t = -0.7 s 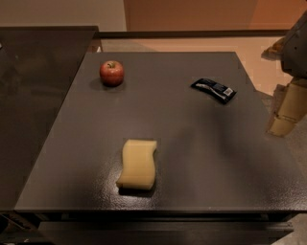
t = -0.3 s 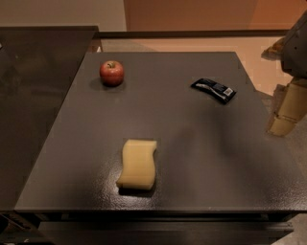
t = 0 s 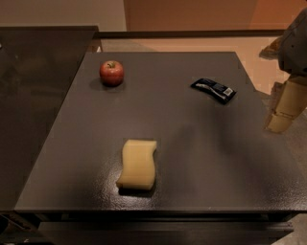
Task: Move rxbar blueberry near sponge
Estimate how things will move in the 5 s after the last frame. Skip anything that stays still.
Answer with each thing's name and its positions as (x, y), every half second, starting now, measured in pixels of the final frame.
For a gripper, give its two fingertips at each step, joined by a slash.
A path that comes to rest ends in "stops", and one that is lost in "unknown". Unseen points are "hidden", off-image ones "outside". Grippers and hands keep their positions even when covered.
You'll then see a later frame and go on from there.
dark blue rxbar: (214, 90) (214, 90) (214, 90) (214, 90) (214, 90) (214, 90) (214, 90) (213, 90) (212, 91) (212, 92) (207, 93)
robot gripper with tan fingers: (269, 135)/(260, 55) (257, 121)/(252, 53) (244, 112)/(247, 52) (232, 106)/(243, 53) (222, 104)/(239, 58) (216, 105)/(233, 67) (212, 106)/(225, 76) (210, 104)/(218, 82) (210, 97)/(214, 85) (211, 94)/(215, 84) (209, 95)/(211, 84)

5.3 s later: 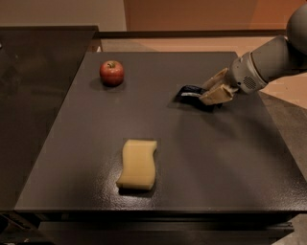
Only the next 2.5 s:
dark blue rxbar: (199, 97) (190, 105) (181, 113) (177, 123) (176, 133) (171, 140)
robot gripper with tan fingers: (201, 99)/(203, 87) (191, 109)/(192, 95) (183, 117)/(182, 102) (179, 127)/(177, 111) (177, 137)/(174, 121) (175, 146)/(169, 128)

